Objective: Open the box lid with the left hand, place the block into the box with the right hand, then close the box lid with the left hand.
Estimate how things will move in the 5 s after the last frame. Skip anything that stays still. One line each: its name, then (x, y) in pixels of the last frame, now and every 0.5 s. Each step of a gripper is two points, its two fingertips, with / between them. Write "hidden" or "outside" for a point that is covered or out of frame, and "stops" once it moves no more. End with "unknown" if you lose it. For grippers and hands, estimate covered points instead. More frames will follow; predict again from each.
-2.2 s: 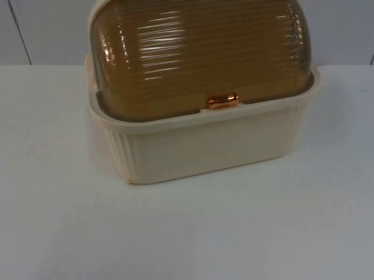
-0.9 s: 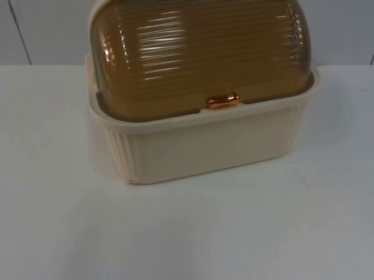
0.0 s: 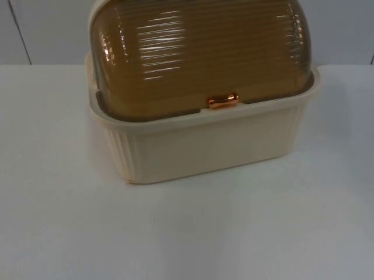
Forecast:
translucent amber box lid: (202, 54) (202, 54) (202, 54) (202, 54) (202, 54) (202, 54) (202, 54) (202, 54) (201, 51) (200, 41) (198, 26)
robot's left gripper: outside outside/(73, 32) (164, 20)/(192, 91) (238, 49)/(239, 125) (252, 19)/(257, 93) (235, 85)/(237, 92) (244, 107)/(244, 107) (228, 117)/(228, 117) (227, 115)/(227, 115) (212, 91)/(212, 91) (212, 50)/(212, 50)

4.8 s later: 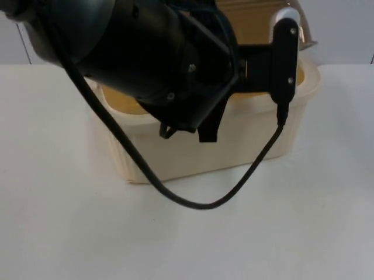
translucent amber box lid: (199, 32) (197, 17) stops
robot's left gripper: (215, 71)/(215, 71) (188, 25)/(188, 25) (178, 6)/(178, 6) (210, 43)/(210, 43) (266, 3)/(266, 3) outside outside outside outside outside outside

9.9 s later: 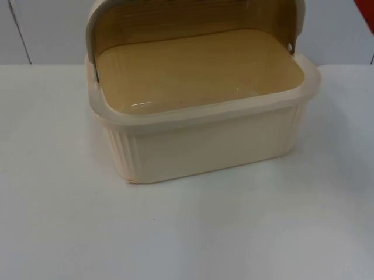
red block: (370, 8) (321, 25) (284, 28) (261, 47) (257, 48) hidden hidden hidden hidden hidden hidden
robot's right gripper: outside (313, 52)/(344, 41) (273, 47)/(301, 39) (252, 68)/(278, 60) (250, 71)/(275, 63) (238, 81)/(284, 66) (238, 84)/(284, 69) (292, 95)/(343, 79) outside outside outside

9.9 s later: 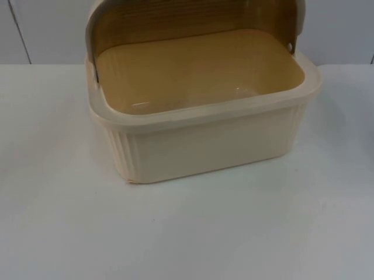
translucent amber box lid: (196, 19) (196, 19) (196, 19) (196, 17) (197, 16) (201, 45) (202, 53) stops
robot's left gripper: outside outside outside outside (224, 9)/(224, 9) (223, 87)/(223, 87) (230, 137)/(230, 137) (252, 23)/(252, 23) outside outside outside

